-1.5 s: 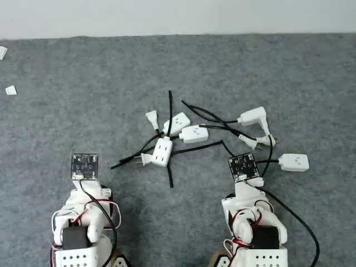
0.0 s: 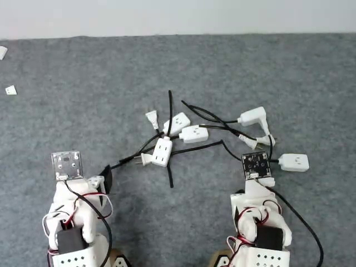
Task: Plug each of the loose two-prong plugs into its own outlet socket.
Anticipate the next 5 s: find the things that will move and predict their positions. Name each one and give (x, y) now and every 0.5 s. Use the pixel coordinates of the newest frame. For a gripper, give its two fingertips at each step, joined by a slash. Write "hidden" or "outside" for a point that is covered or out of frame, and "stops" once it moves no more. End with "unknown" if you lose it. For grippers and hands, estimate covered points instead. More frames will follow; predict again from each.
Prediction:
white three-outlet socket with black cord: (164, 142) (164, 142) (164, 142) (164, 142) (162, 142) (160, 145) (139, 161) (119, 173) (116, 176) stops
left gripper: (77, 174)/(108, 165) (101, 162)/(130, 159) (126, 149)/(152, 152) (141, 147)/(167, 151) (149, 150)/(169, 154) (149, 154)/(167, 158) (129, 171)/(146, 174) (111, 183)/(128, 184) (95, 181)/(117, 177) (80, 177)/(108, 167) (69, 173)/(99, 160)
right gripper: (251, 177)/(245, 178) (259, 177)/(252, 178) (266, 178)/(260, 178) (269, 178)/(263, 177) (268, 178)/(262, 177) (269, 177)/(262, 177) (266, 177)/(260, 176) (261, 177)/(255, 177) (253, 172)/(242, 173) (244, 165)/(226, 168) (227, 160)/(208, 165)

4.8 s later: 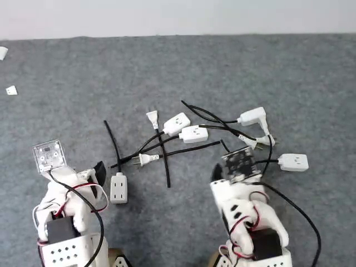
white two-prong plug with black cord: (169, 154) (169, 154) (169, 154) (169, 154) (169, 154) (170, 156) (179, 167) (175, 170) stops
left gripper: (71, 175)/(102, 161) (66, 172)/(94, 158) (60, 169)/(86, 155) (56, 166)/(80, 152) stops
right gripper: (239, 161)/(217, 165) (210, 159)/(195, 166) (181, 156)/(173, 167) (157, 152)/(155, 167) (158, 151)/(158, 165) (160, 156)/(160, 161) (186, 164)/(184, 169) (221, 164)/(214, 170) (193, 166)/(186, 173) (176, 169)/(169, 177) (175, 171)/(169, 181)

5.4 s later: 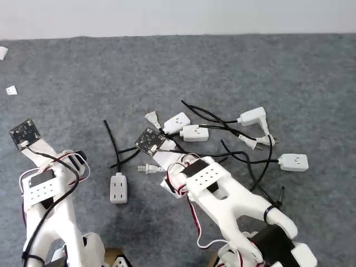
white two-prong plug with black cord: (175, 170) (174, 170) (174, 171) (177, 173) (180, 174) (181, 175) (181, 175) (181, 175) (181, 175) (180, 176) (182, 174)
right gripper: (176, 172)/(171, 182) (178, 173)/(174, 180) (179, 173)/(177, 179) (200, 174)/(196, 178) (221, 175)/(215, 178) (235, 175)/(226, 177) (238, 173)/(226, 174) (239, 172)/(226, 171) (239, 172)/(227, 170) (235, 174)/(228, 173) (236, 167)/(230, 167)

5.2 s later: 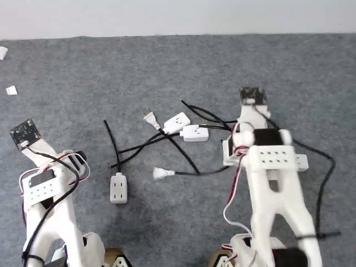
white two-prong plug with black cord: (185, 172) (185, 172) (186, 172) (187, 172) (187, 172) (186, 171) (183, 169) (181, 168) (186, 166) (192, 162) (192, 160)
left gripper: (57, 165)/(81, 151) (63, 165)/(88, 155) (69, 166)/(96, 158) (75, 166)/(103, 161) stops
right gripper: (237, 162)/(231, 163) (218, 161)/(210, 163) (199, 160)/(188, 162) (180, 159)/(167, 162) (180, 162)/(166, 161) (180, 166)/(165, 161) (180, 169)/(167, 167) (181, 168)/(170, 170) (186, 165)/(178, 169) (194, 162)/(187, 166) (202, 165)/(195, 168)

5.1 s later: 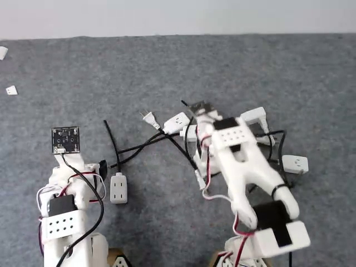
white two-prong plug with black cord: (191, 160) (182, 164) (182, 164) (182, 164) (182, 164) (182, 164) (175, 160) (165, 153) (146, 153) (115, 162) hidden
left gripper: (76, 166)/(104, 161) (76, 166)/(104, 161) (76, 166)/(104, 161) (76, 166)/(104, 161) (76, 166)/(104, 161) (76, 166)/(104, 161) (75, 166)/(103, 160) (73, 167)/(102, 160) (74, 166)/(102, 162) (80, 165)/(105, 169) (94, 176)/(115, 186)
right gripper: (204, 165)/(197, 168) (193, 171)/(185, 175) (191, 172)/(180, 178) (189, 175)/(179, 181) (188, 175)/(178, 181) (187, 174)/(180, 179) (183, 171)/(178, 175) (176, 166)/(171, 171) (162, 166)/(158, 171) (137, 174)/(133, 180) (130, 177)/(126, 183)

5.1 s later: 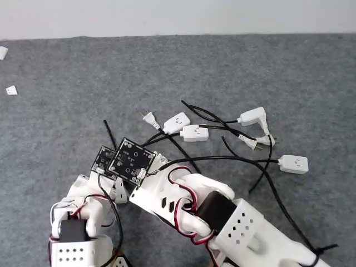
white three-outlet socket with black cord: (117, 179) (117, 179) (117, 179) (117, 179) (117, 179) (117, 179) (118, 179) (123, 181) stops
white two-prong plug with black cord: hidden (133, 156) (126, 160) (119, 163) (114, 166) (113, 166) (115, 166) (121, 173) (123, 178) (122, 177) (120, 175)
left gripper: (97, 179)/(118, 190) (70, 166)/(82, 160) (58, 166)/(73, 158) (47, 166)/(65, 157) (44, 166)/(63, 156) (44, 166)/(63, 156) (44, 166)/(63, 156) (44, 166)/(63, 156) (44, 166)/(63, 156) (44, 166)/(62, 156) (40, 167)/(57, 157)
right gripper: (130, 177)/(126, 184) (133, 158)/(127, 162) (127, 161)/(120, 165) (120, 164)/(114, 167) (115, 166)/(108, 169) (114, 169)/(108, 172) (117, 168)/(110, 171) (123, 176)/(116, 180) (128, 183)/(121, 189) (132, 188)/(122, 195) (131, 197)/(117, 204)

